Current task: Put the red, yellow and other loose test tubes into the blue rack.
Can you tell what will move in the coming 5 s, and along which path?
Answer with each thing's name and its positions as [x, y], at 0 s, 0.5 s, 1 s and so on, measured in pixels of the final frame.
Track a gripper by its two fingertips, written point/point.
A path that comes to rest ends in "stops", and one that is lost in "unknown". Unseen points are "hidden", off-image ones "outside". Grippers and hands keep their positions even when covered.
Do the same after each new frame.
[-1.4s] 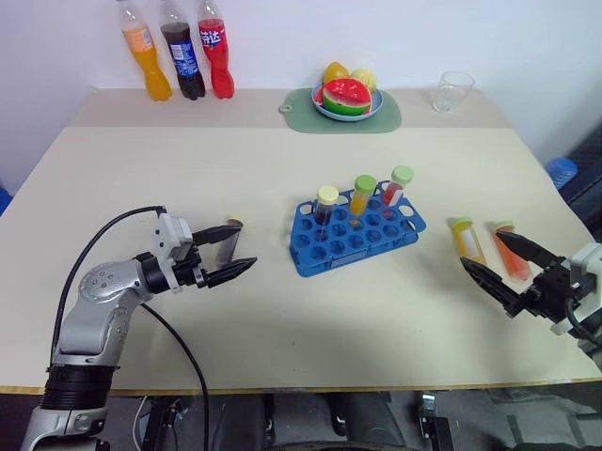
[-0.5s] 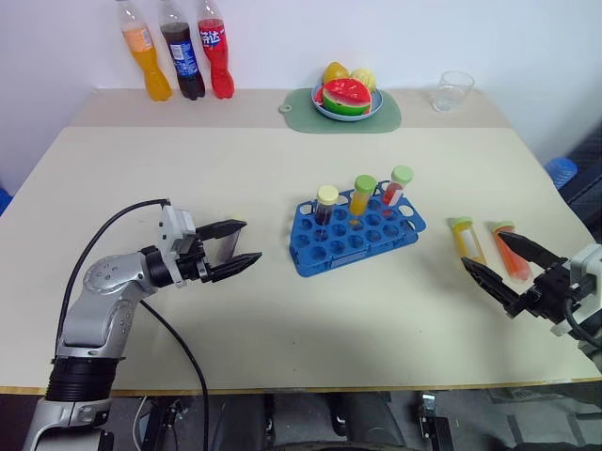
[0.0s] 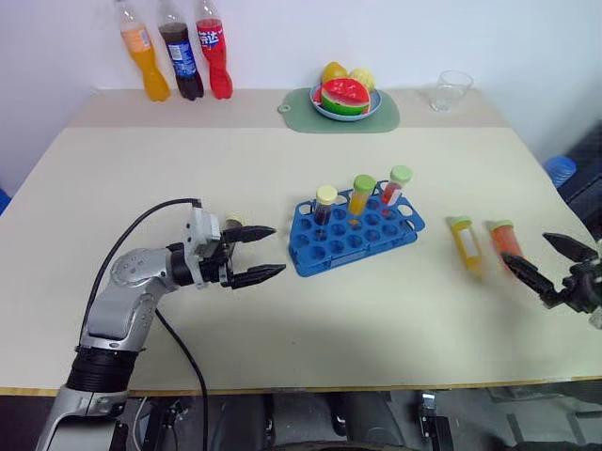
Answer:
red test tube with green cap: [511, 251] [512, 250] [514, 250] [515, 249] [489, 211] [453, 180] [416, 201] [411, 196] [418, 198] [417, 198] [412, 212]
left gripper: [277, 230]/[287, 266] [282, 234]/[292, 271] [288, 238]/[297, 275] [293, 241]/[302, 279] [293, 231]/[302, 268] [293, 222]/[303, 258] [290, 225]/[299, 258] stops
right gripper: [500, 253]/[542, 234] [501, 254]/[531, 240] [502, 255]/[520, 245] [505, 256]/[513, 250] [474, 217]/[492, 213] [436, 185]/[461, 184] [401, 205]/[424, 204] [395, 200]/[419, 199] [403, 201]/[426, 200] [402, 202]/[425, 201] [382, 211]/[423, 203]

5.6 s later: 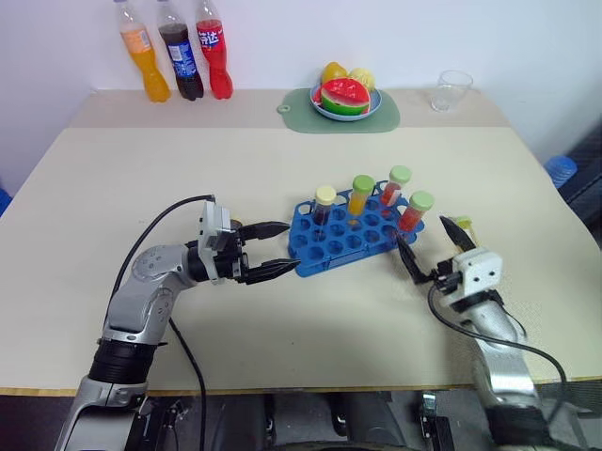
red test tube with green cap: [411, 215] [411, 215] [411, 215] [411, 215] [423, 221] [414, 217] stops
yellow test tube with green cap: [468, 245] [468, 245] [468, 244] [468, 242] [464, 297] [378, 210] [369, 209] [374, 225] [371, 227] [374, 229] [376, 228]
left gripper: [291, 225]/[302, 261] [307, 231]/[314, 268] [309, 235]/[316, 272] [309, 240]/[315, 275] [307, 235]/[315, 272] [310, 234]/[317, 270] [302, 236]/[308, 272] [294, 233]/[304, 268] [257, 199]/[280, 217] [242, 219]/[245, 224] [231, 231]/[245, 232]
right gripper: [396, 232]/[439, 215] [469, 222]/[480, 222] [464, 231]/[473, 227] [455, 243]/[464, 237] [451, 300]/[468, 285] [364, 210]/[388, 203] [356, 210]/[379, 204] [345, 227]/[382, 215] [382, 292]/[411, 260] [390, 285]/[414, 242] [385, 291]/[407, 247]

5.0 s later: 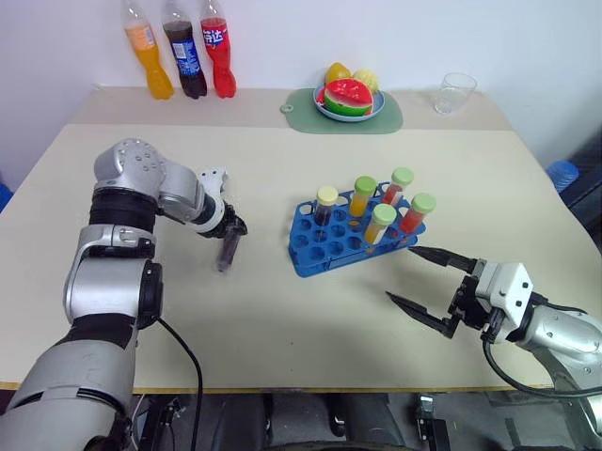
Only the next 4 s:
dark test tube with cream cap: [229, 244] [251, 223] [292, 209] [324, 213] [343, 222] [350, 233] [345, 238] stops
left gripper: [231, 231]/[245, 232] [261, 208]/[264, 213] [301, 192]/[305, 208] [332, 194]/[336, 210] [351, 207]/[356, 221] [357, 215]/[364, 234] [345, 210]/[353, 235] [281, 225]/[292, 247] [229, 238]/[243, 256]
right gripper: [385, 291]/[407, 247] [387, 295]/[410, 253] [386, 281]/[414, 241] [391, 286]/[422, 250] [394, 296]/[428, 261] [399, 299]/[434, 266] [403, 297]/[438, 265] [424, 291]/[459, 263] [440, 283]/[477, 258]

